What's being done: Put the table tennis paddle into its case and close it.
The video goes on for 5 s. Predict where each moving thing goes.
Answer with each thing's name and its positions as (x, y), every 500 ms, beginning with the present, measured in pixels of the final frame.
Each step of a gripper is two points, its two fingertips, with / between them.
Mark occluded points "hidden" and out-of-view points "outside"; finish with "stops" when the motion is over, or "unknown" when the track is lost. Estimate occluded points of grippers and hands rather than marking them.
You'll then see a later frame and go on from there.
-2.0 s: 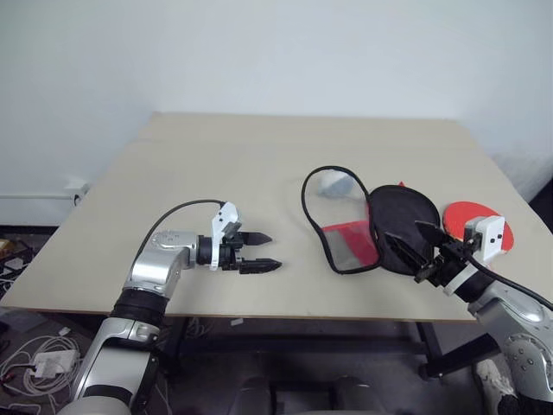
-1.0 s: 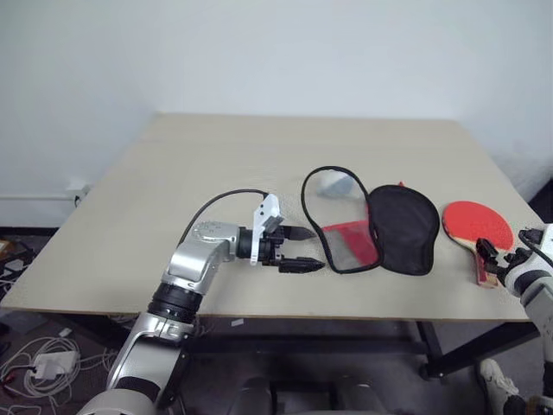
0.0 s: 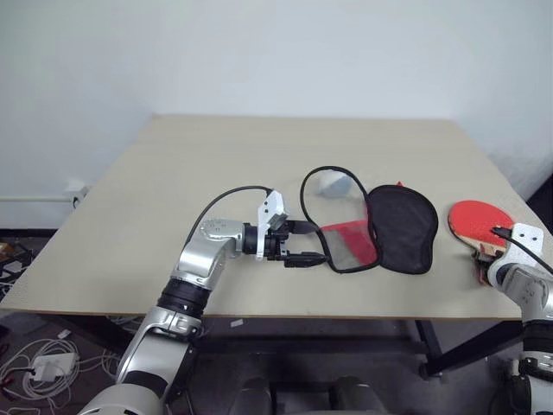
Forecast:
red table tennis paddle: (483, 234) (454, 191) (403, 207) (394, 208) (386, 209) (389, 210) (384, 211) (379, 212) (381, 213) (388, 214) (389, 214)
red and black paddle case: (370, 225) (361, 222) (360, 222) (356, 223) (352, 224) (350, 224) (350, 224) (349, 222) (360, 218) (377, 214) (389, 210)
blue and white plush zipper charm: (334, 183) (327, 182) (326, 183) (323, 183) (321, 184) (320, 184) (321, 184) (321, 183) (325, 182) (331, 181) (335, 180)
left gripper: (329, 258)/(320, 227) (328, 258)/(319, 229) (326, 261)/(319, 232) (328, 262)/(320, 233) (329, 263)/(322, 233) (330, 263)/(322, 233) (330, 263)/(322, 233) (329, 261)/(321, 233) (340, 249)/(329, 223) (371, 239)/(357, 215) (398, 239)/(381, 219)
right gripper: (480, 253)/(493, 253) (448, 218)/(461, 218) (401, 232)/(413, 232) (394, 233)/(406, 233) (386, 235)/(399, 234) (388, 236)/(400, 235) (384, 236)/(396, 235) (379, 235)/(393, 234) (388, 200)/(419, 202) (421, 158)/(455, 166) (441, 138)/(477, 150)

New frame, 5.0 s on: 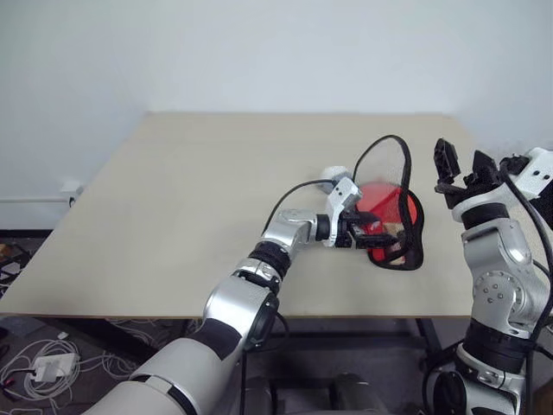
red table tennis paddle: (389, 214) (391, 214) (390, 214) (387, 214) (385, 214) (390, 217) (391, 220) (388, 220) (344, 242) (334, 250) (333, 254)
red and black paddle case: (389, 210) (391, 222) (390, 222) (388, 222) (385, 221) (391, 225) (392, 227) (391, 231) (347, 252) (338, 261) (337, 267)
blue and white plush zipper charm: (335, 180) (335, 180) (335, 180) (332, 180) (330, 180) (334, 182) (337, 185) (337, 185) (285, 204) (267, 217) (273, 230)
left gripper: (398, 239)/(381, 219) (377, 251)/(360, 241) (372, 245)/(365, 239) (335, 260)/(329, 241) (297, 275)/(294, 244) (298, 275)/(294, 246) (303, 271)/(299, 239) (303, 267)/(297, 237) (306, 265)/(299, 233) (308, 264)/(302, 233) (309, 259)/(304, 228)
right gripper: (441, 138)/(477, 150) (414, 168)/(452, 173) (402, 195)/(438, 193) (376, 217)/(410, 211) (351, 239)/(382, 228) (363, 245)/(388, 233) (363, 246)/(387, 237) (376, 250)/(391, 241) (339, 276)/(360, 264) (329, 283)/(351, 271) (325, 273)/(347, 262)

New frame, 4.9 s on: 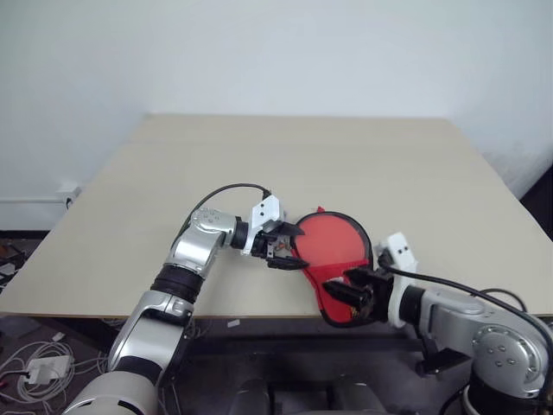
blue and white plush zipper charm: (272, 231) (276, 226) (273, 223) (274, 226) (276, 224) (289, 206) (312, 188) (336, 190) (337, 201) (335, 219) (334, 222)
left gripper: (309, 264)/(305, 233) (308, 239)/(301, 209) (287, 220)/(274, 196) (280, 227)/(268, 208) (280, 228)/(271, 216) (292, 210)/(284, 201) (315, 193)/(308, 184) (340, 197)/(333, 188) (344, 212)/(335, 200) (332, 239)/(326, 217) (349, 272)/(343, 245)
right gripper: (322, 284)/(344, 272) (334, 225)/(360, 219) (319, 236)/(347, 222) (312, 241)/(342, 224) (314, 242)/(341, 225) (318, 243)/(340, 227) (320, 245)/(341, 229) (325, 245)/(346, 229) (344, 241)/(367, 226) (368, 220)/(397, 213) (364, 204)/(393, 199)

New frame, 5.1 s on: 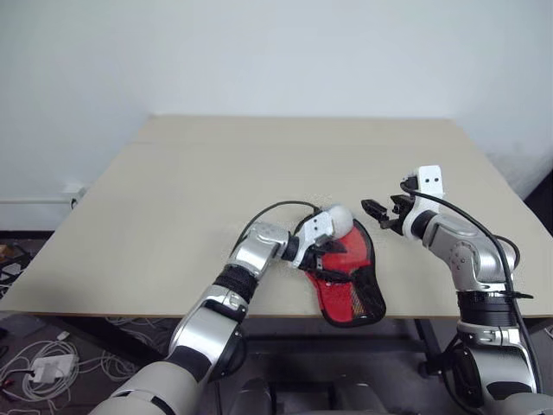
blue and white plush zipper charm: (334, 222) (334, 221) (340, 212) (359, 205) (407, 236) (427, 332) (407, 359) (359, 359) (327, 341) (300, 312) (297, 278)
left gripper: (353, 278)/(347, 251) (349, 276)/(343, 248) (347, 270)/(338, 241) (347, 267)/(337, 241) (347, 267)/(336, 241) (347, 269)/(337, 243) (348, 270)/(338, 244) (348, 268)/(338, 243) (345, 268)/(335, 243) (339, 269)/(330, 243) (337, 267)/(327, 239)
right gripper: (361, 201)/(391, 196) (328, 213)/(353, 209) (331, 218)/(353, 211) (359, 212)/(368, 206) (410, 241)/(418, 230) (433, 342)/(442, 330) (415, 375)/(423, 358) (369, 372)/(377, 354) (335, 349)/(343, 331) (307, 315)/(315, 300) (307, 277)/(314, 265)

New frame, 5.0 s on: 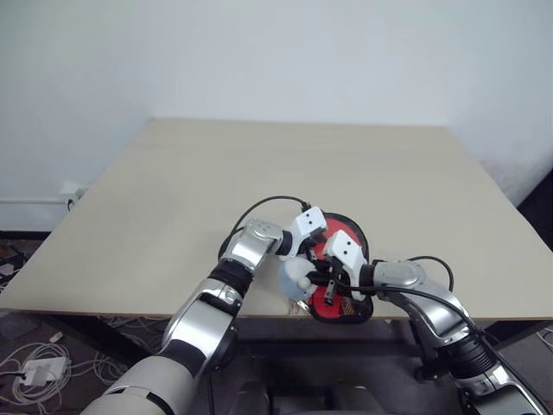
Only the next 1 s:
blue and white plush zipper charm: (297, 278) (285, 292) (282, 290)
left gripper: (337, 267)/(327, 239) (340, 265)/(329, 239) (321, 233)/(304, 215)
right gripper: (307, 277)/(314, 265) (302, 289)/(312, 262) (336, 244)/(354, 226)

